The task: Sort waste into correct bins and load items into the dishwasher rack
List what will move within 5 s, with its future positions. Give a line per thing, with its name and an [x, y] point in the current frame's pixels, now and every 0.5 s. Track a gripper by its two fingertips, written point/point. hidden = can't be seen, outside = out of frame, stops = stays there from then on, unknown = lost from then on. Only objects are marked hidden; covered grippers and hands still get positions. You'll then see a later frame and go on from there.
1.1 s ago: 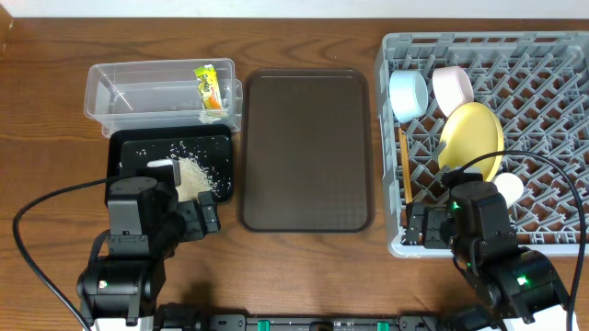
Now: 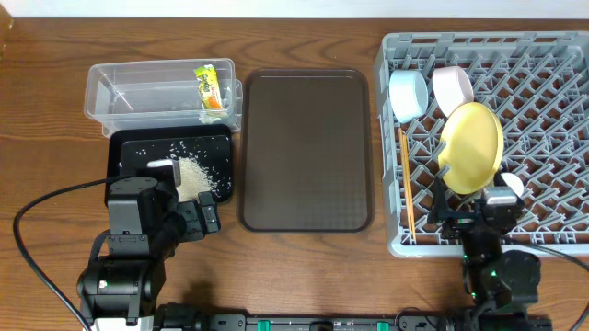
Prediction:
robot's left gripper: [165, 205]/[212, 197] [165, 205]/[212, 197] [165, 205]/[212, 197] [165, 205]/[212, 197] [165, 205]/[212, 197] [164, 205]/[212, 197] [153, 212]/[200, 202] [153, 198]/[198, 188] [146, 195]/[193, 185] stops
robot's right gripper: [436, 178]/[492, 174] [433, 178]/[488, 174] [429, 191]/[483, 185] stops

